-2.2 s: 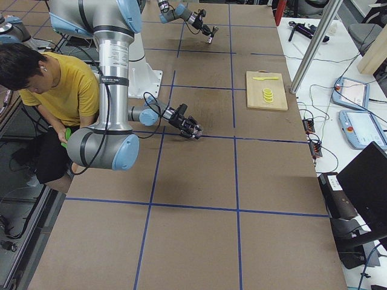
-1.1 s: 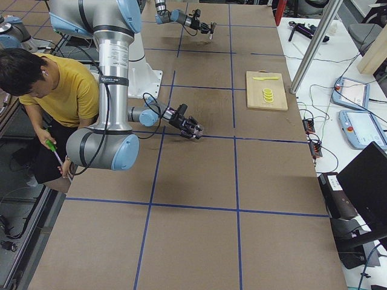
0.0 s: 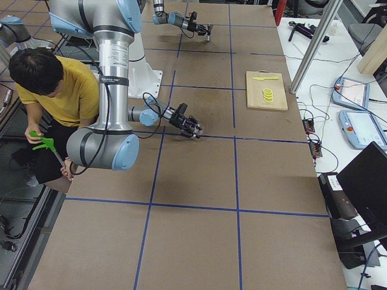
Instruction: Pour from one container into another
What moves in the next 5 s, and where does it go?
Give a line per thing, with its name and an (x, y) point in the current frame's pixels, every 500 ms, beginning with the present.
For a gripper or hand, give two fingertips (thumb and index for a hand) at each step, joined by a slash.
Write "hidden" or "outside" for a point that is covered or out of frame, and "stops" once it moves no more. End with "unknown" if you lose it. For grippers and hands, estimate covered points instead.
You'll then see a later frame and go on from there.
green-handled reacher tool: (53, 153) (48, 160) (43, 167) (42, 168) (46, 161) (50, 155) (55, 150) (59, 148) (62, 145) (63, 141) (65, 139)
hand on the left: (42, 135)/(40, 142) (35, 144)/(32, 151) (28, 153)/(25, 159) (31, 155)/(27, 162) (45, 150)/(39, 159) (58, 146)/(51, 156) (66, 144)/(61, 154) (67, 144)/(67, 152) (69, 141)/(69, 148) (72, 136)/(71, 143) (72, 133)/(71, 141)
hand on the right: (62, 170)/(70, 179) (59, 174)/(67, 184) (56, 179)/(64, 189) (57, 180)/(64, 189) (60, 177)/(66, 186) (63, 173)/(68, 182) (67, 170)/(70, 178) (70, 167)/(73, 174) stops
robot's left gripper: (209, 35)/(208, 37) (208, 36)/(208, 38) (207, 37)/(207, 38) (206, 36)/(206, 40) (205, 36)/(204, 42) (202, 36)/(201, 41) (198, 32)/(196, 37) (193, 27)/(190, 32) (200, 15)/(197, 22) (202, 15)/(197, 21) (201, 15)/(196, 18)

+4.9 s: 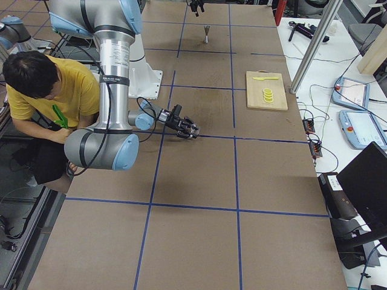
hand on the left: (73, 132)/(72, 140) (69, 137)/(68, 144) (65, 142)/(65, 148) (64, 140)/(64, 146) (64, 137)/(64, 142) outside outside outside outside outside outside
hand on the right: (69, 167)/(71, 174) (69, 168)/(71, 175) (69, 169)/(71, 175) outside outside outside (63, 179)/(67, 185) outside outside outside outside
robot's left gripper: (201, 15)/(196, 20) (202, 13)/(197, 17) (202, 13)/(197, 17) (202, 12)/(198, 16) (203, 12)/(198, 16) (204, 12)/(199, 16) (207, 10)/(203, 14) (213, 2)/(209, 8) outside/(216, 0) outside outside
robot's right gripper: (199, 131)/(197, 137) (197, 133)/(195, 139) (197, 135)/(195, 141) (196, 133)/(193, 142) (192, 128)/(189, 139) (186, 122)/(184, 133) (187, 118)/(186, 129) (195, 123)/(197, 134) (204, 135)/(208, 148) (206, 155)/(213, 172) (197, 166)/(203, 186)

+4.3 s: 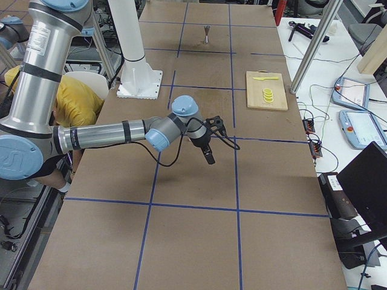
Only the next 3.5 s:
green-handled reacher tool: hidden hidden hidden (60, 163) (58, 162) (59, 162) (60, 157) (62, 150)
hand on the right: outside outside outside (59, 177)/(62, 187) (57, 177)/(61, 187) (58, 177)/(61, 188) (62, 175)/(65, 185) (69, 172)/(71, 181)
robot's left gripper: outside outside outside/(206, 3) stops
robot's right gripper: (207, 148)/(213, 163) (200, 164)/(207, 183) (190, 171)/(196, 191) (190, 171)/(197, 191) (191, 174)/(199, 193) (191, 174)/(198, 193) (192, 167)/(197, 187) (192, 167)/(197, 187)

